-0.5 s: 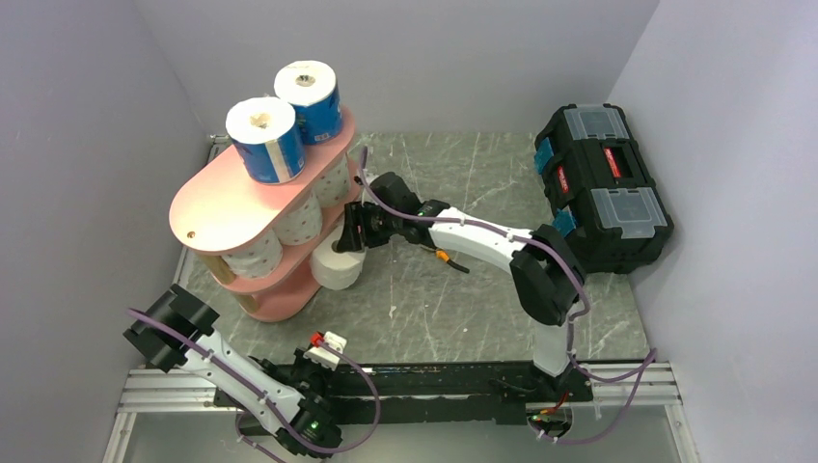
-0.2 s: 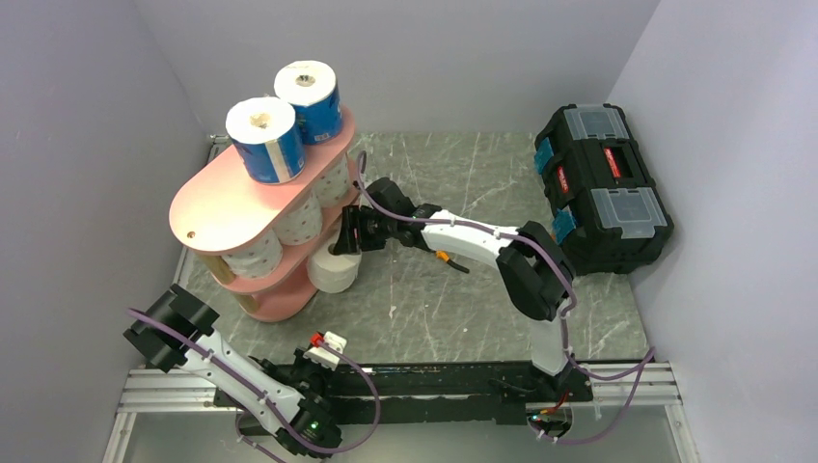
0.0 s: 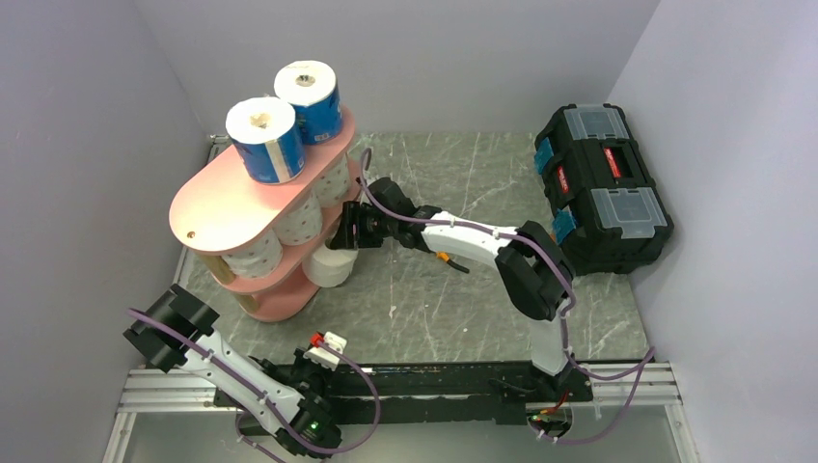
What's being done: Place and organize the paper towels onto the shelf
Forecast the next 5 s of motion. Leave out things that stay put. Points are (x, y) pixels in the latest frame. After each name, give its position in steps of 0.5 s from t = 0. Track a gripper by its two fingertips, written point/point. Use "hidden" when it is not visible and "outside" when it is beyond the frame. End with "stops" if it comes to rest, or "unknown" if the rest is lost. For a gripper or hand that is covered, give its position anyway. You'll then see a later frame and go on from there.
white paper towel roll: (329, 261) (326, 260) (324, 259) (322, 258) (320, 259) (319, 259) (317, 259) (314, 258) stops
robot's right gripper: (332, 246)/(347, 246) (328, 243)/(343, 245) (324, 246)/(344, 250) (322, 243)/(342, 248) (318, 244)/(336, 252) (330, 249)/(348, 255) (346, 261)/(346, 261) (328, 265)/(329, 265) (324, 260)/(324, 260) (321, 257)/(321, 257) (344, 268)/(344, 268)

